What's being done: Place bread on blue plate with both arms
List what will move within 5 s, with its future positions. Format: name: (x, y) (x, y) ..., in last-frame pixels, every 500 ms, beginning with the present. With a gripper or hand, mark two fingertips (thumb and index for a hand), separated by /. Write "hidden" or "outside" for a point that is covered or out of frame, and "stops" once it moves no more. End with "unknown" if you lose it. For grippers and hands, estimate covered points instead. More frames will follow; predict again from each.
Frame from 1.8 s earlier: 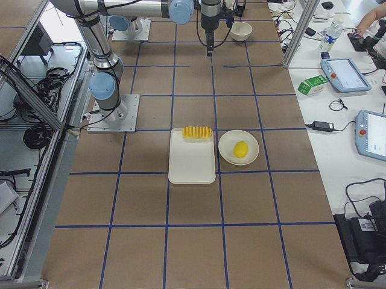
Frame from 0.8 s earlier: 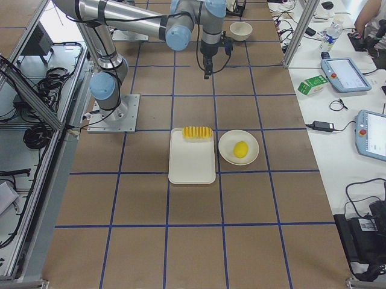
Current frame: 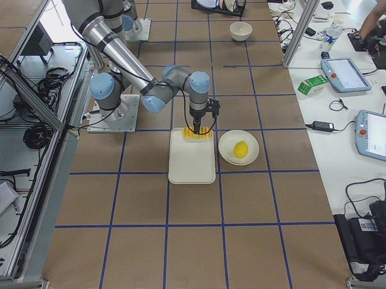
yellow ridged bread: (197, 132) (197, 132) (198, 132) (198, 131) (201, 128) (204, 120) (207, 113) (207, 110) (208, 108) stops
human hand: (364, 37)/(359, 38) (363, 35)/(357, 35) (362, 31)/(356, 32) (361, 28)/(355, 28) (362, 29)/(356, 30) (366, 30)/(361, 28) (370, 31)/(365, 25) stops
robot's right gripper: (197, 119)/(197, 133) (196, 124)/(195, 139) (196, 127)/(195, 138) (197, 130)/(197, 133) (200, 127)/(200, 129) (202, 122)/(202, 124) (206, 111)/(206, 113) (207, 106)/(207, 108) stops

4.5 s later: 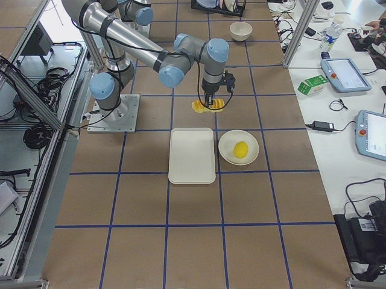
yellow ridged bread: (208, 105) (208, 105) (208, 104) (209, 101) (210, 92) (210, 85) (211, 79) (211, 74) (212, 71) stops
robot's left gripper: outside outside outside outside outside outside outside outside outside outside (210, 3)/(210, 3)
robot's right gripper: (207, 105)/(207, 106) (207, 104)/(207, 105) (206, 104)/(206, 105) (207, 102)/(207, 103) (209, 89)/(209, 90) (209, 83)/(209, 85) (209, 83)/(209, 84) (210, 74)/(210, 75) (210, 70)/(210, 71) (210, 66)/(210, 68) (210, 66)/(210, 67)

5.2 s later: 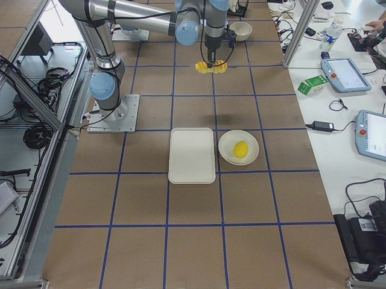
yellow ridged bread: (211, 67) (210, 69) (208, 64) (206, 56) (209, 54) (211, 53) (210, 57) stops
blue plate: hidden (216, 47) (213, 57) (211, 61) stops
human hand: (370, 31)/(365, 25) (370, 31)/(365, 25) (370, 31)/(365, 25) (370, 31)/(365, 25) (370, 31)/(365, 25) (370, 31)/(365, 25) (370, 31)/(365, 25) (367, 31)/(362, 27) (364, 31)/(359, 29) (362, 31)/(356, 30) (362, 31)/(356, 30)
robot's left gripper: (213, 12)/(213, 12) (218, 38)/(218, 38) (214, 48)/(214, 48) (216, 29)/(216, 35) outside/(210, 8) outside stops
robot's right gripper: (210, 66)/(210, 67) (209, 68)/(209, 69) (206, 62)/(206, 64) (205, 55)/(205, 57) (207, 53)/(207, 54) (210, 52)/(210, 53) (209, 54)/(209, 57) (212, 48)/(210, 59) (217, 45)/(215, 58) (221, 49)/(220, 61) (216, 40)/(217, 52)

